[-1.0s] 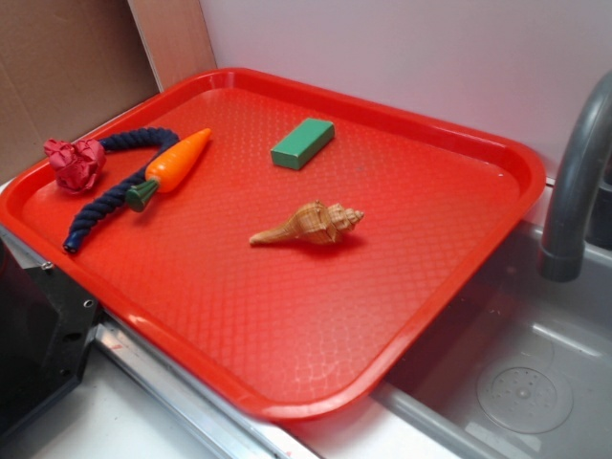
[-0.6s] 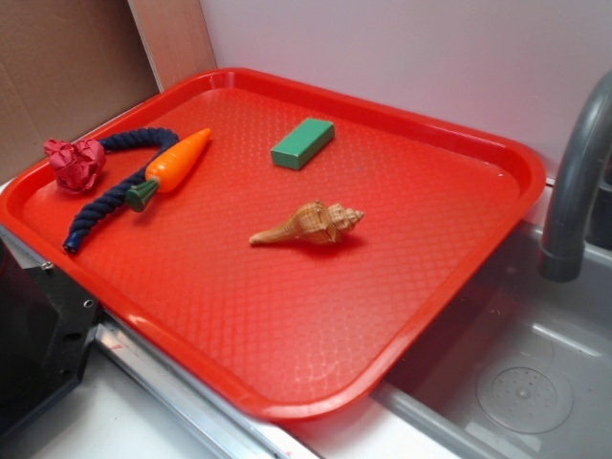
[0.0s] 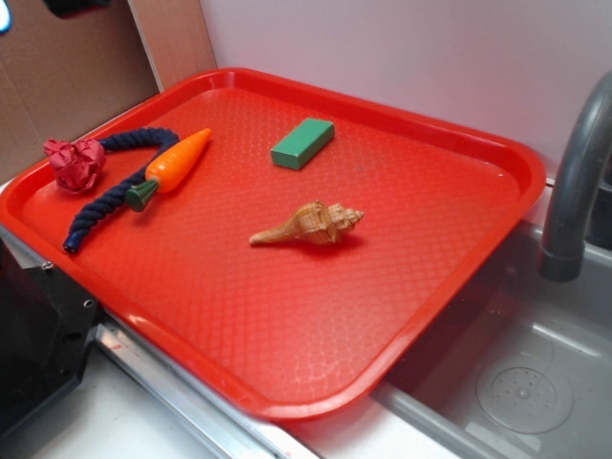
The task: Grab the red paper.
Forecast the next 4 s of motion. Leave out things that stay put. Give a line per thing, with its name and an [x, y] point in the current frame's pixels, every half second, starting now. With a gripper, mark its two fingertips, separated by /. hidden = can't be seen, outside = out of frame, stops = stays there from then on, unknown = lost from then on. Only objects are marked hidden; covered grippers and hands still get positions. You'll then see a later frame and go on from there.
crumpled red paper: [76, 164] [76, 164] [76, 164] [76, 164] [79, 162] [89, 157] [92, 155] [114, 118] [153, 57]
robot's right gripper: [8, 44]/[90, 22] [35, 90]/[111, 45] [65, 124]/[132, 90] [55, 150]/[121, 125] [58, 165]/[122, 145] [62, 175]/[124, 158] [72, 176]/[114, 163] [101, 151]/[146, 140] [142, 85]/[195, 75]

